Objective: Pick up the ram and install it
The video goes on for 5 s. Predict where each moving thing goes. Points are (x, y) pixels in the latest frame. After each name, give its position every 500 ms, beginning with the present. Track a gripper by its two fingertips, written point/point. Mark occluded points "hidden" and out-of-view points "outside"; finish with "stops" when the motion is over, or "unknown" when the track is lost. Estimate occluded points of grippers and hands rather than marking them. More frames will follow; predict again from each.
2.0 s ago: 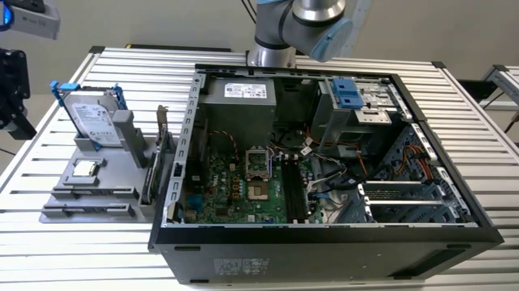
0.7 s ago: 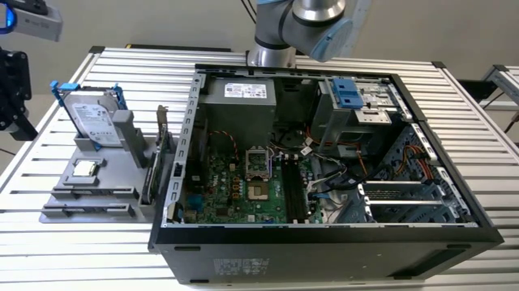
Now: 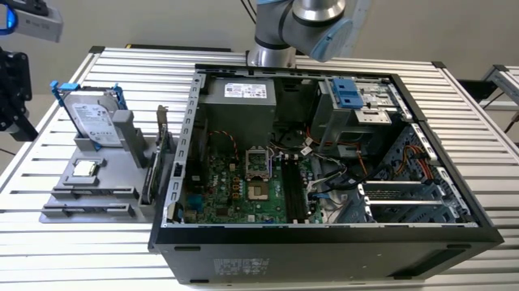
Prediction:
gripper: (30, 138)/(30, 138) (31, 138)/(31, 138) (31, 138)/(31, 138) (31, 138)/(31, 138) (41, 109)/(7, 157) (41, 109)/(7, 157) (42, 110)/(7, 158) (42, 111)/(8, 158) (43, 111)/(9, 159) (46, 112)/(12, 160) (49, 114)/(17, 161)

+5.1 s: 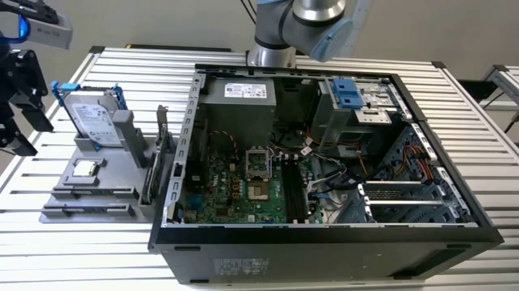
gripper: (50, 114)/(17, 161) (52, 116)/(21, 163) (55, 118)/(24, 165) (56, 120)/(26, 168) (58, 122)/(27, 170) (58, 124)/(28, 171) (59, 125)/(29, 172) (60, 126)/(31, 174) (60, 128)/(32, 176) stops

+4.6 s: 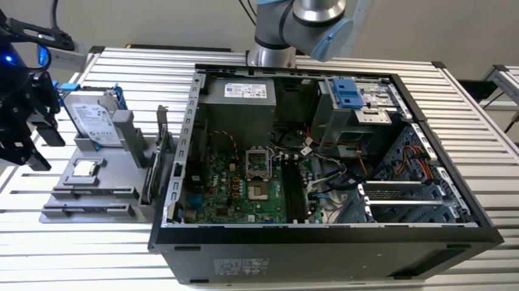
gripper: (61, 129)/(33, 177) (62, 130)/(34, 178) (62, 132)/(35, 179) (62, 133)/(36, 180) (63, 134)/(37, 182) (64, 135)/(38, 183) (64, 136)/(39, 184) (65, 138)/(40, 185) (66, 139)/(42, 187) (67, 141)/(43, 188) (68, 143)/(45, 190)

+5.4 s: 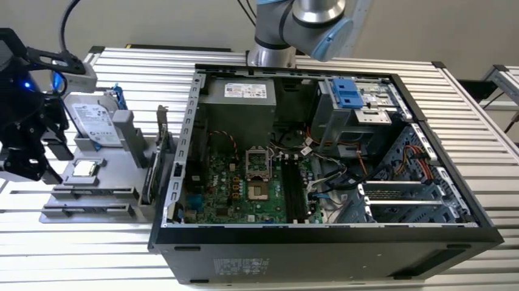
gripper: (69, 144)/(46, 191) (70, 145)/(48, 192) (72, 147)/(49, 194) (73, 149)/(51, 195) (74, 151)/(53, 197) (75, 152)/(54, 198) (76, 154)/(55, 200) (77, 155)/(56, 201) (78, 157)/(58, 203) (78, 158)/(59, 204) (79, 160)/(59, 206)

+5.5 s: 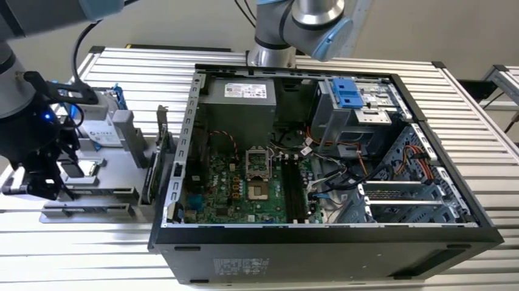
gripper: (80, 162)/(60, 208) (80, 164)/(61, 210) (81, 166)/(62, 212) (82, 167)/(63, 213) (83, 168)/(65, 214) (84, 170)/(65, 215) (84, 171)/(66, 217) (85, 173)/(67, 219) (85, 175)/(67, 221) stops

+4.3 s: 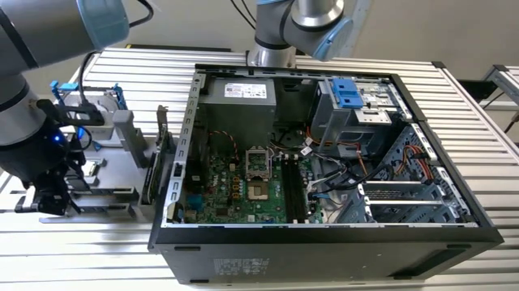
gripper: (85, 176)/(67, 222) (85, 178)/(68, 224) (86, 180)/(68, 226) (87, 182)/(70, 228) (87, 182)/(70, 228) (87, 182)/(70, 228) (88, 182)/(71, 228) (89, 182)/(72, 228) (90, 183)/(74, 228) (91, 184)/(75, 229) (90, 188)/(77, 226)

